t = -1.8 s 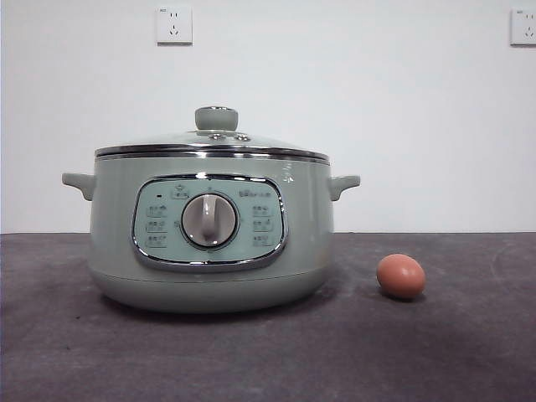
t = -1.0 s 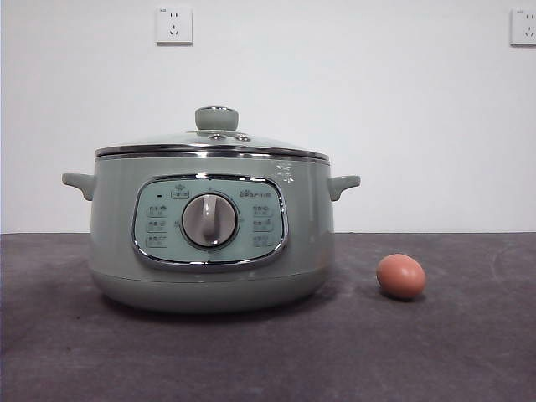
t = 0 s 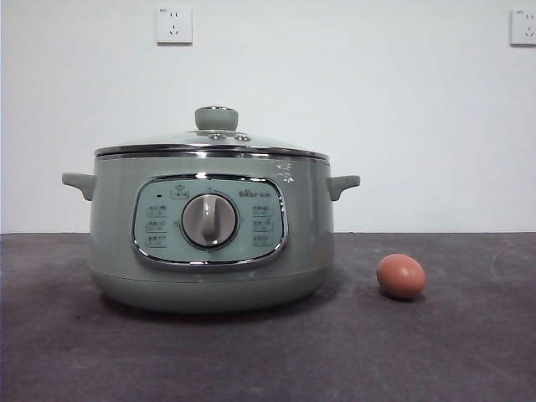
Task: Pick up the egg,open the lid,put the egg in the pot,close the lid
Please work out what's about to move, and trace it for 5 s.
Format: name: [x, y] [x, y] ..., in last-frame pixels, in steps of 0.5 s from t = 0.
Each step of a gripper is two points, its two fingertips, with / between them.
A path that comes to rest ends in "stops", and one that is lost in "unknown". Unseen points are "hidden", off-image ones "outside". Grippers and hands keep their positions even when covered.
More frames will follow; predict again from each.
brown egg: [401, 276] [401, 276] [402, 276] [407, 265] [443, 155] [504, 8] [516, 0] [517, 0] [517, 0] [495, 1] [316, 65]
glass lid with green knob: [213, 141] [213, 141] [213, 141] [213, 141] [213, 141] [213, 141] [213, 141] [213, 141] [205, 138] [174, 30] hidden
left gripper: outside outside outside outside outside [124, 57]/[176, 21] [180, 119]/[239, 104] [195, 129]/[239, 124] [189, 125]/[231, 121] outside outside
right gripper: outside [398, 166]/[473, 190] [382, 237]/[443, 249] [378, 270]/[428, 273] [414, 157]/[465, 162] outside outside outside outside outside [226, 84]/[269, 100]

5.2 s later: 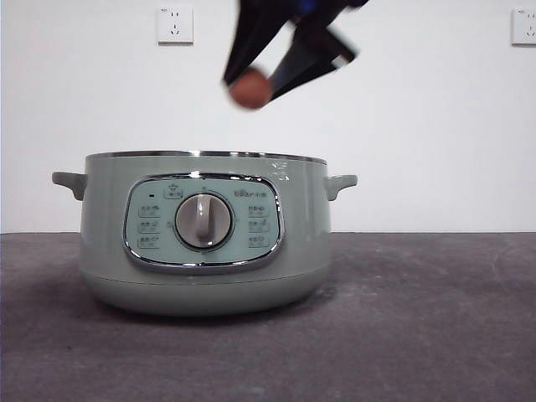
glass lid with green knob: hidden hidden hidden [126, 0] [159, 58] [190, 112] [202, 131] [204, 130] [200, 134] [207, 138] [209, 138]
left gripper: outside outside outside outside [157, 31]/[200, 34] [180, 87]/[222, 87] [189, 113]/[232, 111] [192, 113]/[234, 111] [190, 117]/[232, 116] [193, 125]/[235, 122] [193, 126]/[236, 123]
right gripper: [226, 84]/[269, 100] [189, 211]/[232, 216] [179, 224]/[234, 230] outside outside outside outside outside outside outside outside

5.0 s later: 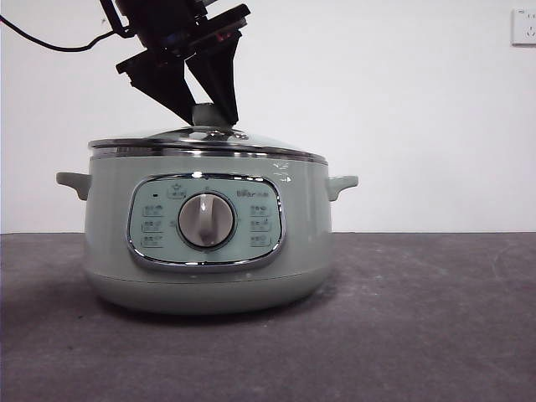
left gripper: [193, 126]/[235, 123] [190, 132]/[252, 125] [175, 69]/[236, 48] outside outside outside outside outside outside outside outside

